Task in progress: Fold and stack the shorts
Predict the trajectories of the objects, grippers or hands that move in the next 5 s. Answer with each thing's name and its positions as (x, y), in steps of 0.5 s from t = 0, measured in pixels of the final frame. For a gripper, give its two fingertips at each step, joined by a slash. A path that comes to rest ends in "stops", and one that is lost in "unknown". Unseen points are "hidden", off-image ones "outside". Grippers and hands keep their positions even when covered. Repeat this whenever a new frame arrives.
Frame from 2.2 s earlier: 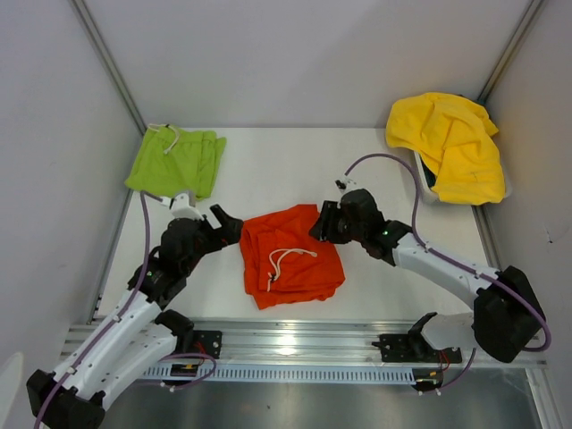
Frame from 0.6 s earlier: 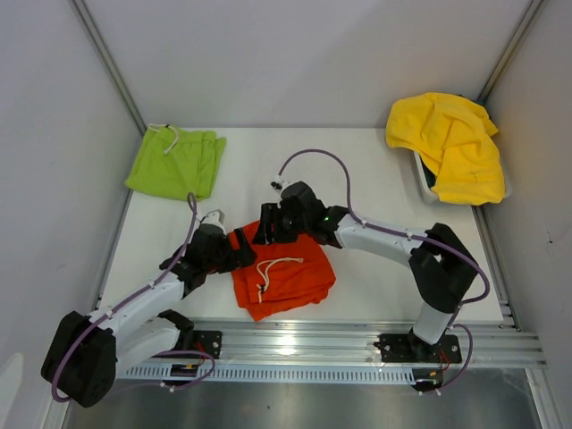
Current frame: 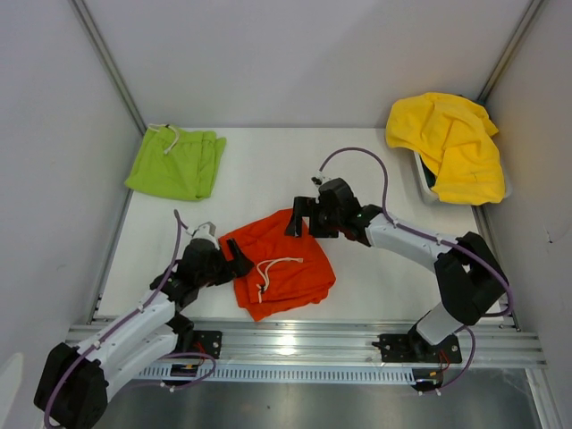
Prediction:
orange shorts with white drawstring: (282, 265) (282, 265) (280, 261) (281, 251) (292, 223) (295, 223) (296, 223) (298, 225) stops
robot's left gripper: (228, 272)/(252, 263) (235, 269)/(257, 259) (246, 264)/(257, 259) (265, 228)/(269, 227) (266, 197)/(291, 197) (246, 216)/(273, 213) (253, 247)/(276, 237) (277, 256)/(298, 244) (275, 259)/(296, 244) (266, 272)/(286, 252) (274, 268)/(292, 246)
robot's right gripper: (286, 233)/(311, 233) (291, 242)/(313, 243) (294, 244)/(296, 245) (299, 253)/(299, 253) (292, 271)/(318, 272) (320, 217)/(342, 222) (323, 198)/(333, 200) (329, 211)/(334, 212) (331, 221)/(335, 223) stops

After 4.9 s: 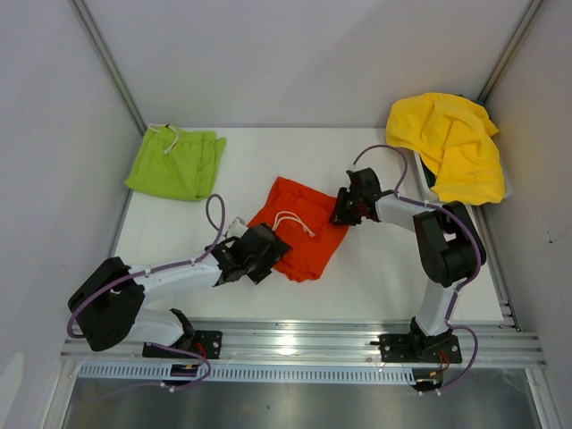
orange shorts with white drawstring: (300, 229) (300, 230) (300, 232) (301, 234) (302, 235) (302, 235) (302, 235) (297, 233) (296, 234) (291, 229) (285, 222)
robot's left gripper: (271, 269)/(290, 248) (274, 269)/(291, 247) (281, 256)/(285, 250) (270, 227)/(270, 227) (272, 224)/(272, 224) (260, 224)/(285, 224) (259, 222)/(279, 219) (265, 222)/(283, 219) (265, 227)/(278, 224) (266, 230)/(269, 229) (260, 223)/(260, 223)
robot's right gripper: (330, 221)/(335, 222) (331, 222)/(335, 223) (334, 228)/(338, 230) (305, 271)/(312, 271) (322, 238)/(348, 242) (341, 235)/(365, 242) (326, 235)/(346, 241) (322, 235)/(335, 238) (328, 238)/(330, 239) (329, 239)/(329, 239) (321, 229)/(321, 229)

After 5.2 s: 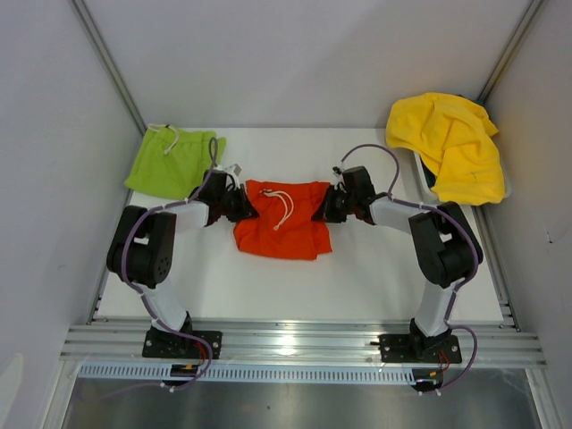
orange shorts with white drawstring: (283, 220) (263, 192) (243, 163) (226, 146) (207, 141) (199, 146) (189, 143) (177, 150) (174, 157) stops
robot's left gripper: (258, 215)/(258, 215) (251, 185)/(251, 185) (231, 155)/(231, 155) (215, 132)/(215, 132) (185, 126)/(185, 126) (181, 133)/(181, 133) (173, 127)/(173, 127) (151, 138)/(151, 138) (145, 155)/(162, 139) (117, 137)/(141, 121) (165, 142)/(179, 126)
robot's right gripper: (313, 219)/(313, 219) (292, 194)/(292, 194) (258, 157)/(258, 157) (244, 150)/(244, 150) (224, 148)/(224, 148) (219, 148)/(219, 148) (220, 142)/(220, 142) (230, 146)/(236, 161) (224, 141)/(236, 154) (225, 149)/(239, 159) (245, 159)/(256, 164)

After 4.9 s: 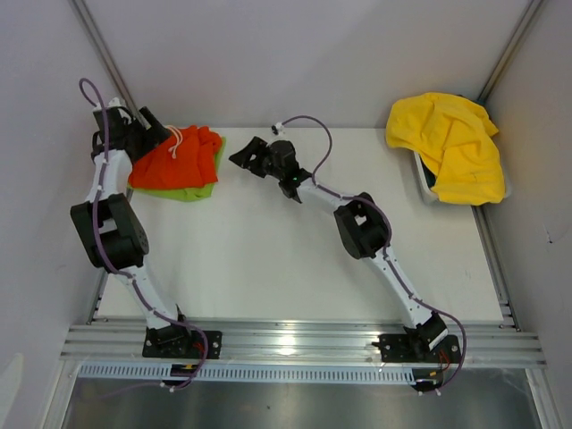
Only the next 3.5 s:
robot's left gripper: (149, 149)/(170, 134) (185, 133)/(190, 115) (201, 153)/(202, 133) (174, 122)/(179, 102) (173, 156)/(176, 135) (166, 147)/(172, 127) (155, 154)/(169, 137) (164, 205)/(186, 194)
robot's right gripper: (232, 158)/(245, 164) (267, 151)/(277, 157) (279, 157)/(286, 164) (279, 158)/(286, 165) (280, 160)/(287, 168) (282, 163)/(289, 171) (301, 171)/(314, 173) (346, 212)/(369, 209)

